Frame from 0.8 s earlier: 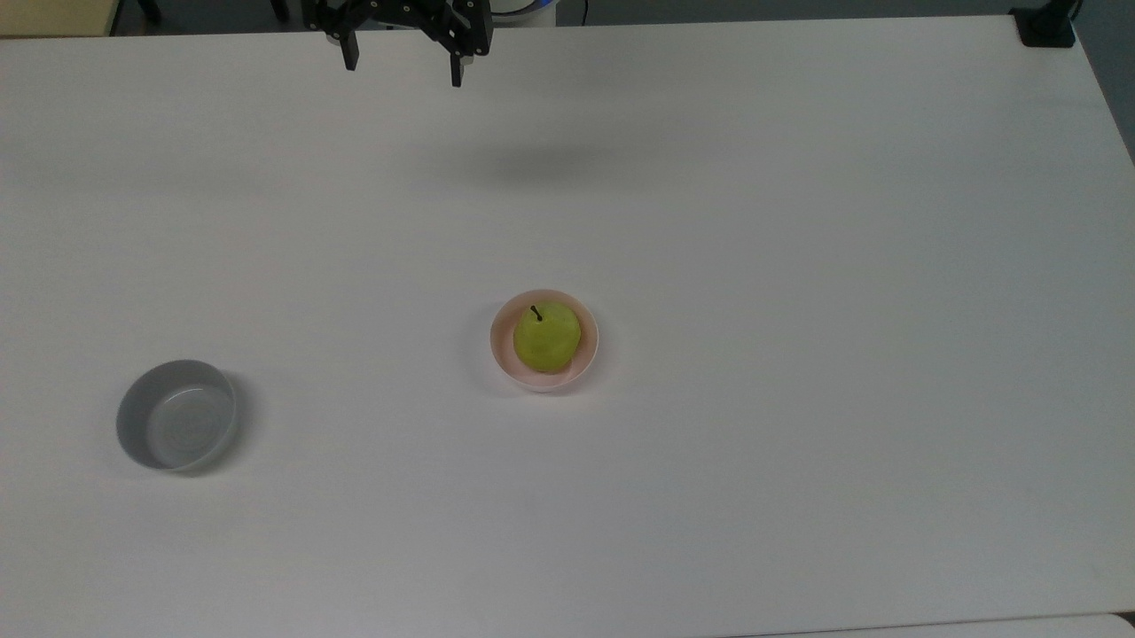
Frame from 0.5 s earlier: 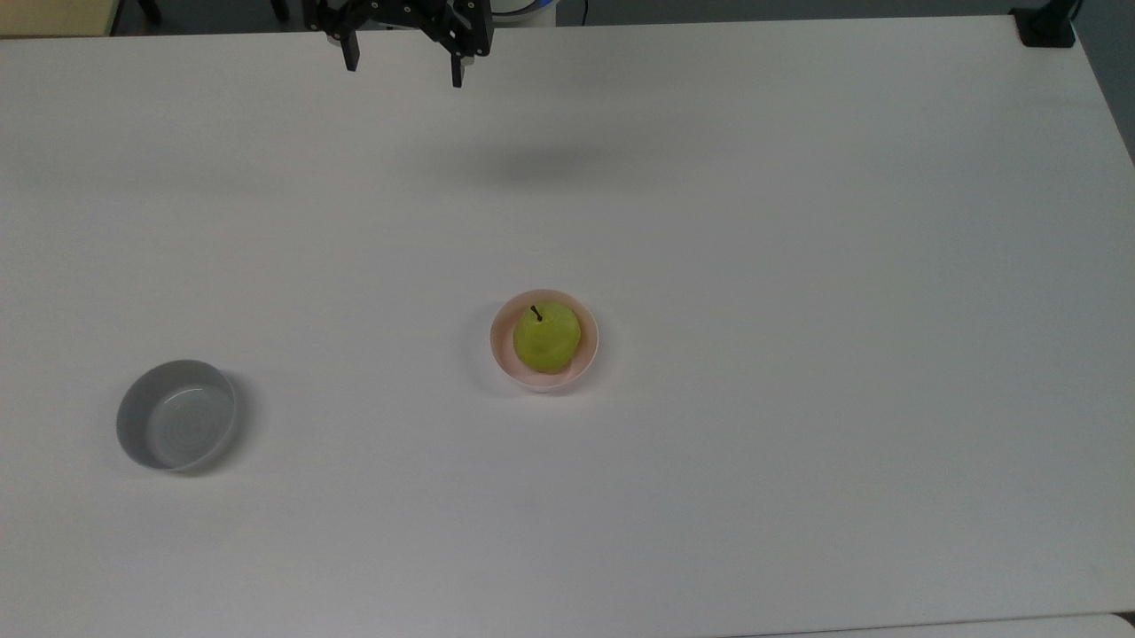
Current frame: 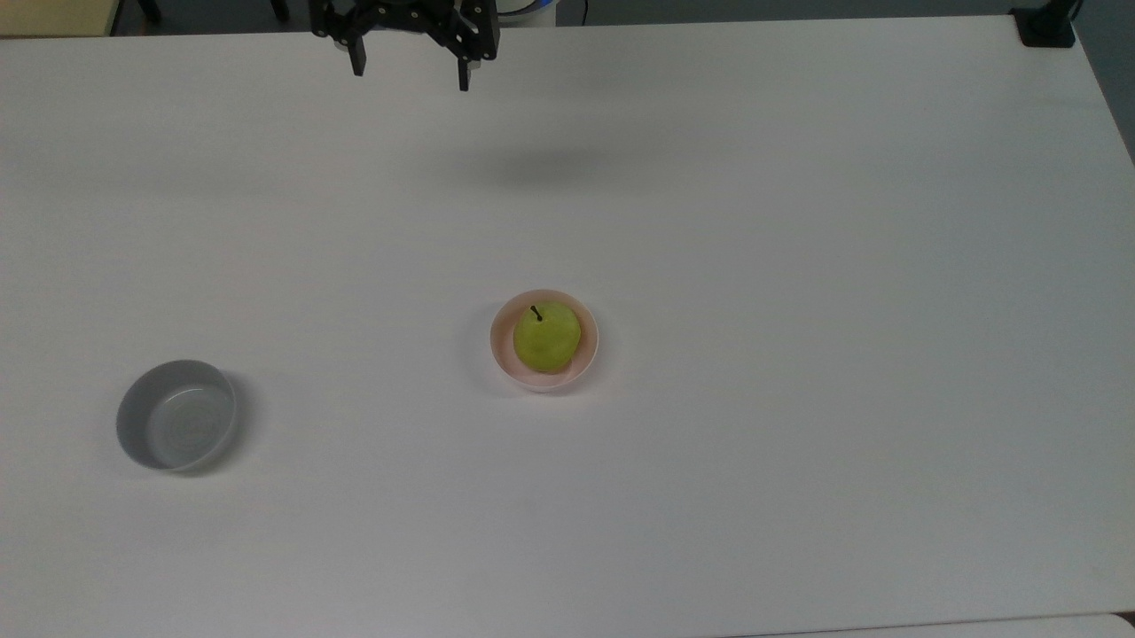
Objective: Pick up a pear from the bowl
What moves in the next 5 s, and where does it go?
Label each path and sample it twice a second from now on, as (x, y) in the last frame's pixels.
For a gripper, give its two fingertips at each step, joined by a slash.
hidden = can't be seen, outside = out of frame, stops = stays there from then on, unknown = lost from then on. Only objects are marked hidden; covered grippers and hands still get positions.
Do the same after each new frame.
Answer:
green pear: (546, 337) (546, 337) (546, 337) (546, 337) (543, 337) (540, 338) (542, 340) (544, 337) (531, 309) (429, 285) (386, 341)
gripper: (367, 72)/(461, 87) (402, 141)/(494, 148) (466, 239)/(553, 240) (489, 310)/(571, 310) (494, 335)/(569, 334) (497, 339)/(569, 338) (506, 346)/(577, 345) (515, 349)/(578, 347) (496, 313)/(564, 312) (399, 281)/(470, 288) (338, 341)/(406, 350)

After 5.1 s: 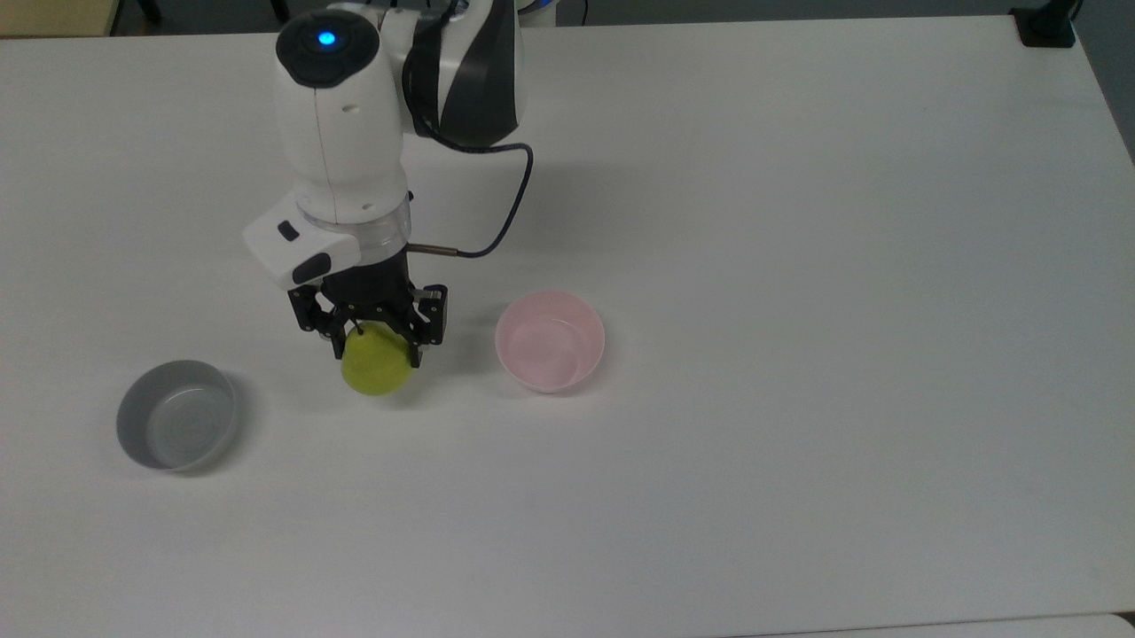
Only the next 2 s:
green pear: (376, 358) (383, 386) (385, 399) stops
gripper: (342, 357)/(409, 366) (350, 384)/(415, 393) (336, 384)/(419, 395) (333, 307)/(422, 318) (356, 150)/(452, 158)

